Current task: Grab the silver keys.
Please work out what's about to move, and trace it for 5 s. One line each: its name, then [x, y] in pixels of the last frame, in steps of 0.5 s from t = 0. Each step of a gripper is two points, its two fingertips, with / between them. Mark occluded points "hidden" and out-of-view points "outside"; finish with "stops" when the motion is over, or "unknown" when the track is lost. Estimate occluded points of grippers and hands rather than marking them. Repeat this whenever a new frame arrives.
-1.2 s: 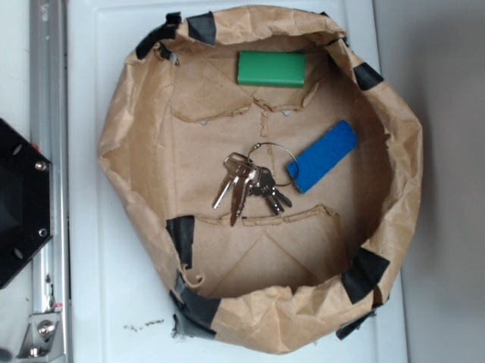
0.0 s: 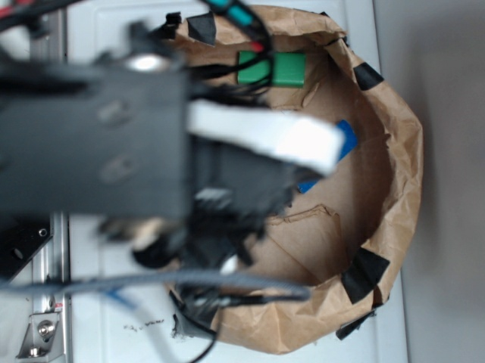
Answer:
robot's right gripper: [217, 160]/[219, 253] [270, 153]/[253, 233] [278, 159]/[255, 231] [278, 160]/[255, 231] [279, 150]/[255, 220] [290, 114]/[259, 177] [296, 119]/[260, 175] [289, 124]/[252, 179] [283, 131]/[248, 186] [287, 128]/[255, 183] [291, 128]/[260, 183]

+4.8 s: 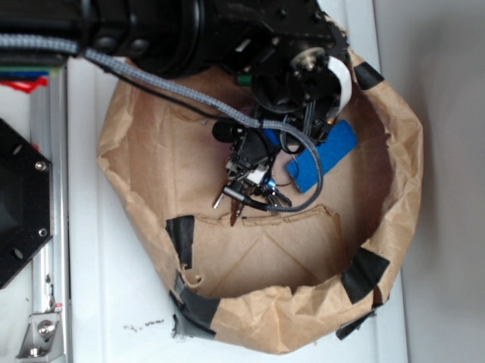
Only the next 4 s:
silver keys on ring: [253, 182] [253, 182] [253, 182] [253, 182] [253, 182] [251, 176] [242, 151] [232, 126] [226, 157]
robot's right gripper: [290, 126]/[258, 181] [288, 138]/[257, 193] [287, 148]/[261, 202] [284, 161]/[272, 190] [281, 172]/[274, 187] [270, 166]/[263, 181] [245, 120]/[244, 141] [233, 99]/[231, 120] [235, 144]/[231, 165]

